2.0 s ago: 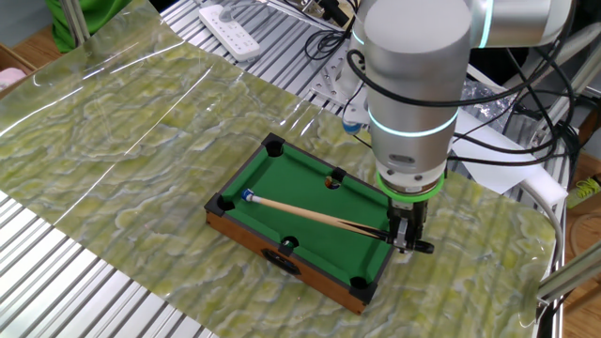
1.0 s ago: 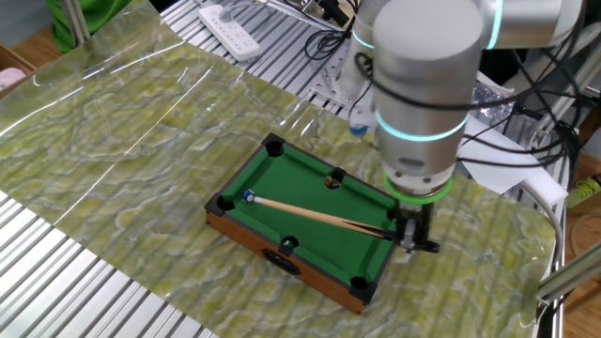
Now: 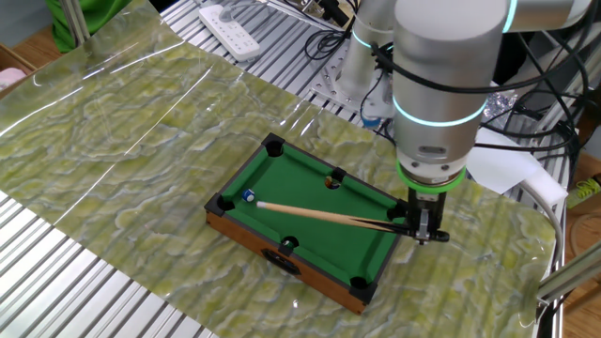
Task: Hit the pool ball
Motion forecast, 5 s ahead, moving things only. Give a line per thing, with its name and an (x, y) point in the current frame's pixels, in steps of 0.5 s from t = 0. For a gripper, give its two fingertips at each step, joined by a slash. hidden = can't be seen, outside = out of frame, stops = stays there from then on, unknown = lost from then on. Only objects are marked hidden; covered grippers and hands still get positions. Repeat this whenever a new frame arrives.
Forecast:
wooden pool cue with black handle: (353, 221) (352, 227) (353, 229) (353, 231) (355, 220) (356, 216) (356, 217) (357, 230) (358, 242) stops
gripper: (425, 239)/(425, 231) (426, 240)/(426, 231) (429, 236)/(428, 228) (429, 237)/(428, 228) (429, 236)/(429, 227) (428, 236)/(429, 228) (428, 237)/(429, 228) (429, 238)/(429, 229) (440, 269)/(440, 259) (440, 277)/(440, 267) (441, 271)/(441, 262)

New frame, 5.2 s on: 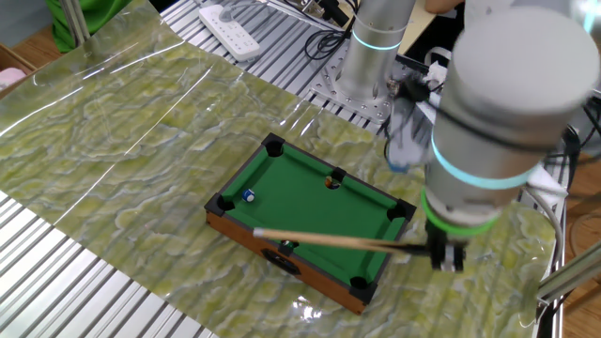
wooden pool cue with black handle: (358, 243) (355, 227) (353, 215) (353, 213) (353, 212) (353, 213) (353, 215) (353, 214) (352, 221) (352, 218) (354, 211)
gripper: (437, 253)/(437, 244) (431, 236)/(431, 228) (427, 229)/(428, 220) (427, 227)/(427, 218) (426, 226)/(427, 217) (427, 227)/(427, 219) (427, 227)/(427, 219) (427, 227)/(427, 218) (427, 227)/(426, 218) (427, 227)/(427, 218) (430, 218)/(429, 209)

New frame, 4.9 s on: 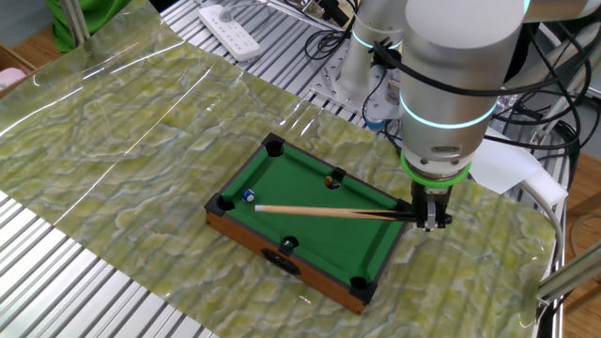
wooden pool cue with black handle: (353, 213) (358, 204) (359, 196) (359, 188) (357, 186) (353, 185) (350, 188) (348, 188) (346, 192) (343, 192) (339, 192)
gripper: (428, 225)/(427, 216) (432, 213)/(431, 204) (434, 199)/(433, 191) (433, 188)/(433, 181) (429, 192)/(428, 185) (424, 189)/(423, 181) (419, 193)/(418, 185) (418, 192)/(417, 185) (415, 195)/(414, 187) (414, 195)/(413, 188) (407, 196)/(406, 188)

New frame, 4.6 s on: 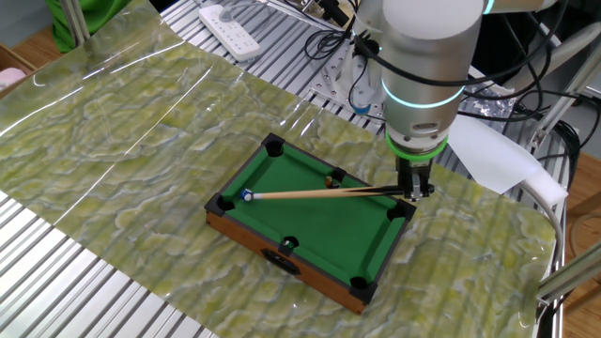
wooden pool cue with black handle: (343, 192) (338, 192) (335, 192) (337, 190) (339, 189) (342, 187) (341, 183) (336, 176) (336, 174) (336, 181) (336, 187)
gripper: (413, 195)/(412, 188) (407, 195)/(406, 187) (404, 193)/(403, 186) (404, 194)/(403, 186) (413, 187)/(412, 180) (412, 183)/(411, 175) (411, 183)/(410, 176) (404, 180)/(404, 172) stops

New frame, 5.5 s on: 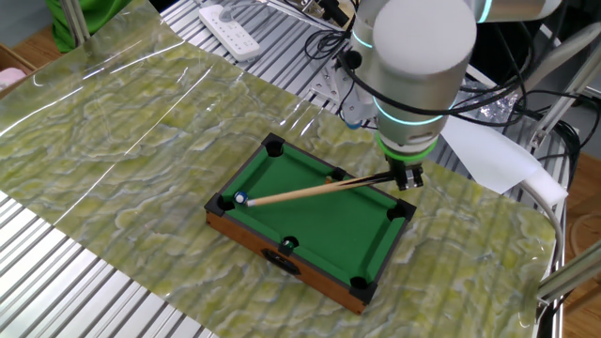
wooden pool cue with black handle: (334, 187) (334, 184) (334, 181) (335, 181) (331, 185) (328, 187) (328, 192) (330, 201) (334, 208) stops

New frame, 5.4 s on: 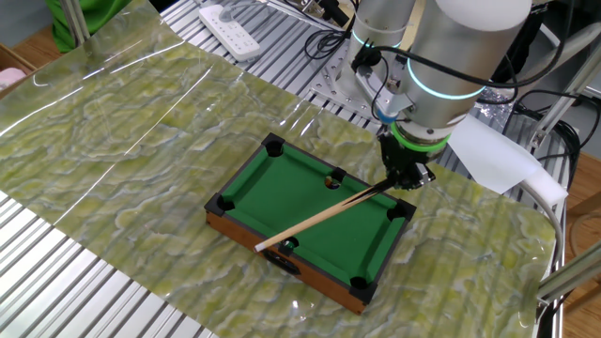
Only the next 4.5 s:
wooden pool cue with black handle: (337, 209) (337, 208) (335, 213) (332, 223) stops
gripper: (400, 185)/(396, 179) (400, 184)/(396, 178) (400, 184)/(396, 178) (401, 185)/(395, 177) (398, 173)/(395, 168) (392, 167)/(392, 167) (367, 160)/(367, 160) (337, 154)/(337, 154) (317, 155)/(317, 155) (316, 155)/(316, 155)

